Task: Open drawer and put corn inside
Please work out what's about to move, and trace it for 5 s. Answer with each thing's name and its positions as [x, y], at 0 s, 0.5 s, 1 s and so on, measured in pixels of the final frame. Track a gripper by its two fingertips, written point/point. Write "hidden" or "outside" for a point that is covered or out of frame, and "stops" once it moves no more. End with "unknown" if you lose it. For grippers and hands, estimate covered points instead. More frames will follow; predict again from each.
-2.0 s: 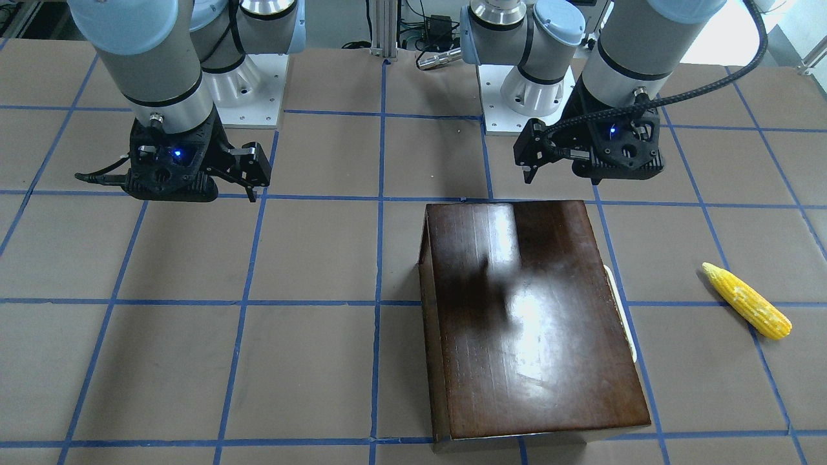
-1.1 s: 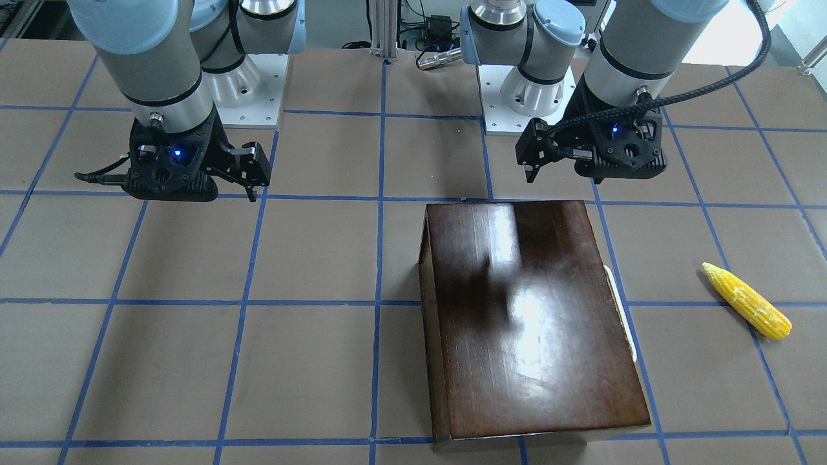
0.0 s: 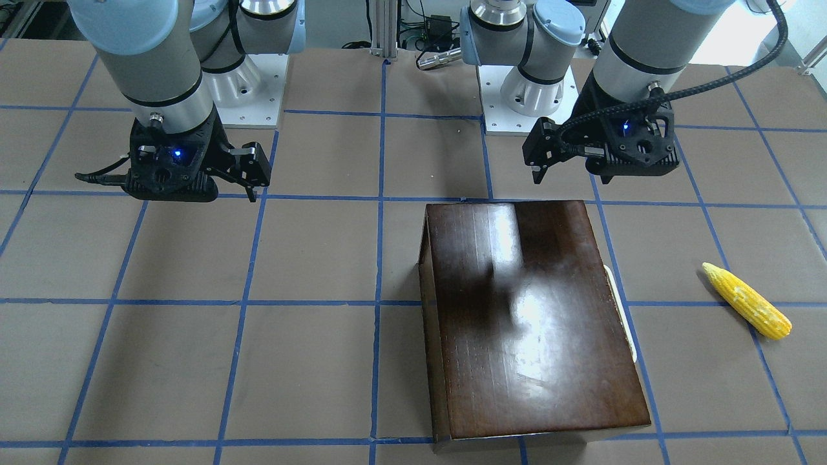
robot's left gripper: [598, 181]/[537, 180] [600, 182]/[538, 182] [627, 196]/[566, 198] [706, 234]/[648, 234] [724, 286]/[675, 282] [696, 311]/[653, 305] [670, 324]/[630, 313] [654, 329]/[615, 315] [646, 332]/[608, 318] stops

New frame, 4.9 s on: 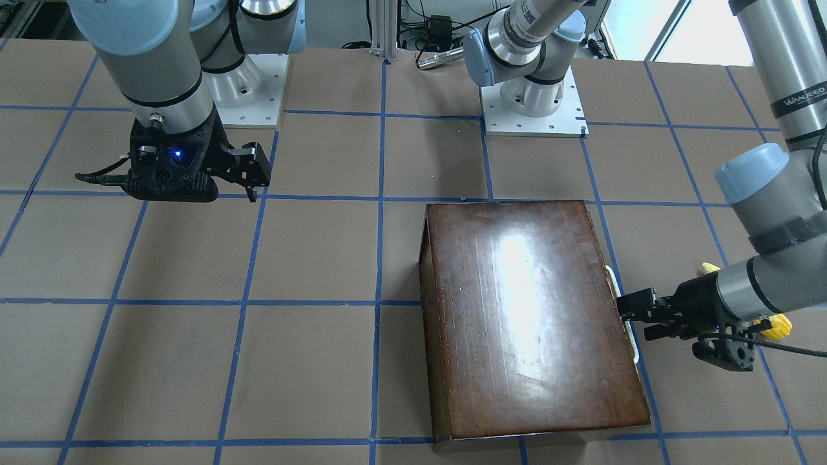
wooden drawer with white handle: [540, 316] [541, 316] [548, 316] [557, 316] [568, 316] [581, 316] [594, 316] [602, 316] [609, 316] [616, 316] [618, 316]
robot's left gripper: [641, 335]/[605, 321] [641, 334]/[605, 320] [648, 337]/[611, 321] [659, 336]/[623, 319] [670, 336]/[633, 319] [684, 338]/[646, 320] [698, 336]/[661, 318] [714, 335]/[677, 315] [727, 337]/[689, 316] [759, 325]/[718, 306] [803, 305]/[761, 304]

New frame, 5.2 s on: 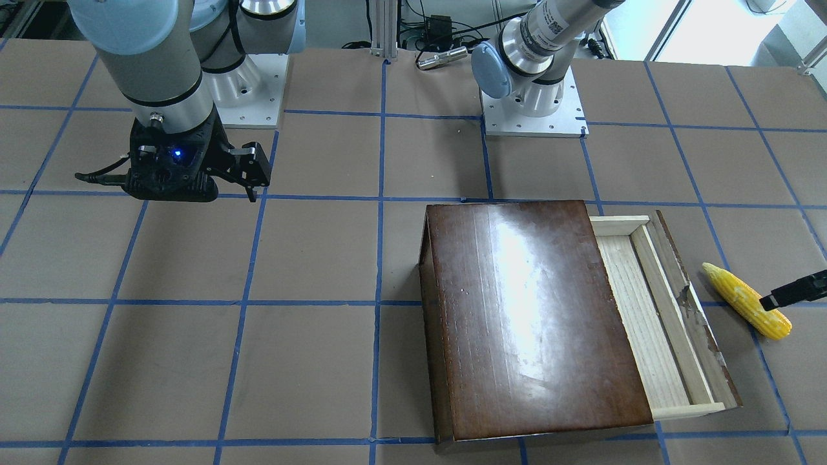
yellow corn cob: [747, 301] [747, 301] [747, 301] [747, 301] [748, 301] [758, 298] [778, 291] [798, 284] [753, 292] [707, 299] [665, 307]
robot's left gripper: [802, 296]/[763, 306] [788, 280]/[755, 303] [779, 287]/[747, 309] [768, 294]/[738, 316] [759, 298]/[736, 315] [761, 300]/[747, 309] [810, 298]/[791, 304] [816, 294]/[800, 296] [733, 294]/[716, 293] [682, 302]/[667, 300] [666, 313]/[651, 312]

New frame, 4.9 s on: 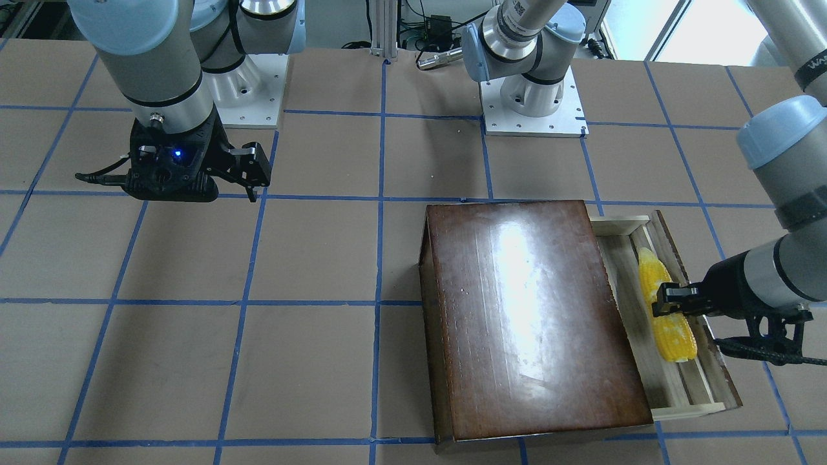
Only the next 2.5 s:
yellow corn cob: [667, 306] [657, 314] [650, 319] stops
robot's left gripper: [668, 312]/[653, 311] [672, 317]/[641, 313] [704, 313]/[650, 307] [697, 289]/[636, 287] [624, 247]/[562, 245] [603, 227]/[542, 225]

